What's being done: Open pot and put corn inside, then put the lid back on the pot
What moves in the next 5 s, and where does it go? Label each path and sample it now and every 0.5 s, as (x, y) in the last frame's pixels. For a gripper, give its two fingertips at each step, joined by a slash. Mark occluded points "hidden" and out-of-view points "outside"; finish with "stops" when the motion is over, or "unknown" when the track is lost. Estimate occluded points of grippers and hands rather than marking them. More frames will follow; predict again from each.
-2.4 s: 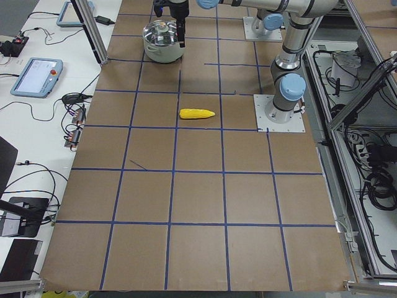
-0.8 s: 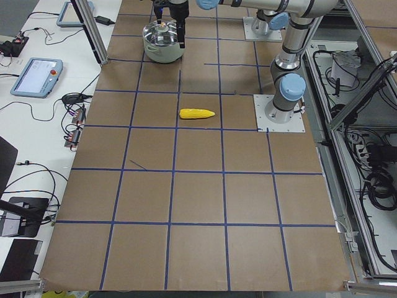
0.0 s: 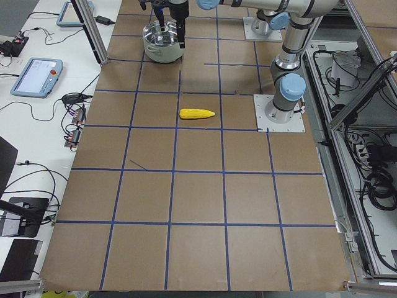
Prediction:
yellow corn cob: (197, 114) (197, 114) (197, 114) (197, 114) (197, 114) (197, 114) (197, 114) (197, 114) (195, 111) (193, 106) (186, 85)
glass pot lid: (163, 31) (163, 31) (169, 17) (175, 2) (182, 0) (188, 0) (189, 0) (189, 0) (188, 0) stops
robot's left gripper: (183, 48)/(183, 36) (183, 48)/(183, 36) (183, 48)/(183, 36) (183, 49)/(183, 37) (185, 55)/(186, 43) (185, 82)/(187, 69) (189, 109)/(190, 96) (191, 118)/(192, 105) (193, 119)/(193, 112) (189, 111)/(189, 107) (182, 85)/(182, 81)
robot's right gripper: (164, 31)/(162, 23) (164, 30)/(163, 24) (167, 15)/(166, 10) outside outside outside outside outside outside stops

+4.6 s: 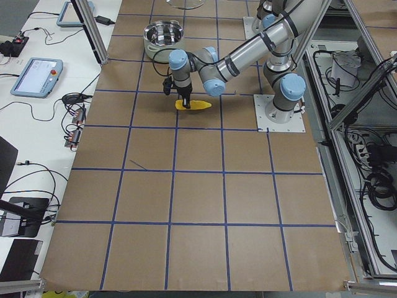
yellow corn cob: (193, 105) (186, 82) (174, 56) (165, 35) (162, 31) (164, 43) stops
glass pot lid: (185, 1) (185, 1) (185, 1) (185, 1) hidden (185, 1) hidden (176, 19) (173, 22) (170, 27) (167, 31)
robot's left gripper: (188, 108)/(189, 104) (180, 81)/(181, 77) (170, 53)/(170, 49) (160, 36)/(160, 32) (158, 35)/(158, 32) (161, 41)/(162, 33) (159, 38)/(160, 27) (155, 40)/(158, 29) (167, 50)/(171, 38) (174, 46)/(177, 34) (176, 47)/(177, 35)
robot's right gripper: outside outside outside outside outside outside outside (181, 2)/outside (172, 22)/(170, 17) (170, 29)/(167, 24) (168, 29)/(166, 24)

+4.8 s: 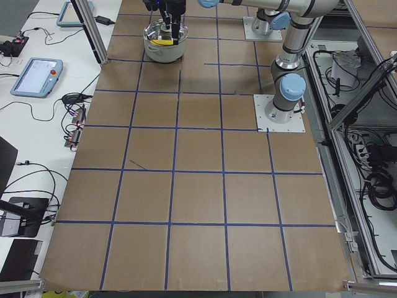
robot's left gripper: (176, 45)/(177, 33) (178, 50)/(179, 37) (179, 52)/(180, 39) stops
robot's right gripper: (169, 29)/(167, 24) (167, 30)/(165, 25) (166, 30)/(163, 25) (165, 29)/(163, 24) (165, 29)/(162, 24) (165, 30)/(162, 25) (165, 30)/(162, 25) (165, 30)/(162, 25) (164, 30)/(161, 23) (165, 24)/(160, 15) (178, 1)/outside

